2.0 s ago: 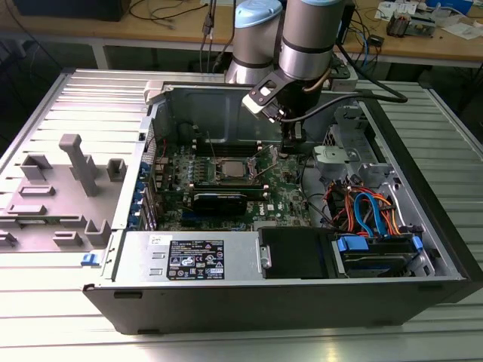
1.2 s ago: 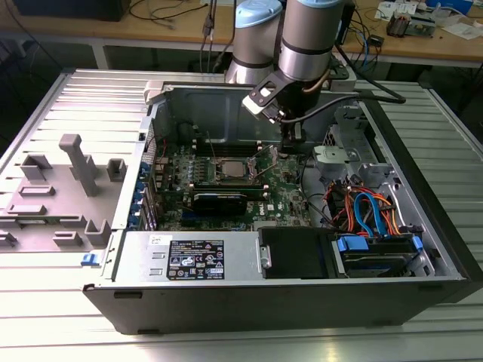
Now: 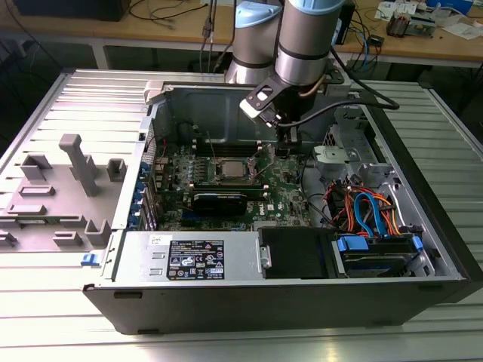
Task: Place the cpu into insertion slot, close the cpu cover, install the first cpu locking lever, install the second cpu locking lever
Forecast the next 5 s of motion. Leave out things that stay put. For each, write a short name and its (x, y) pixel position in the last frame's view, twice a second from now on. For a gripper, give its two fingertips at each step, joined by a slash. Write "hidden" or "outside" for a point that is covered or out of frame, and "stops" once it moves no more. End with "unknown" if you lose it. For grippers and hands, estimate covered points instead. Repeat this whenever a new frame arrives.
metal CPU socket cover: (262, 161) (260, 160) (258, 159) (257, 158) (257, 158) (256, 158) (256, 158) (255, 158) (254, 157) (253, 157) (247, 160)
gripper: (280, 154)/(280, 154) (274, 154)/(274, 154) (271, 153)/(271, 153) (270, 153)/(270, 153) (269, 153)/(269, 153) (268, 153)/(268, 153) (267, 153)/(267, 153) (265, 153)/(265, 153) (263, 153)/(263, 153) stops

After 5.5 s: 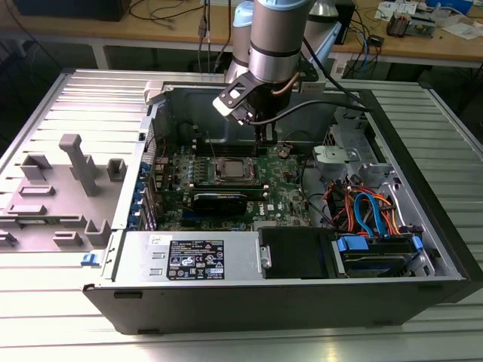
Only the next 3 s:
gripper: (260, 153)/(260, 153) (259, 153)/(259, 153) (257, 153)/(257, 153) (253, 154)/(253, 153) (250, 154)/(250, 154) stops

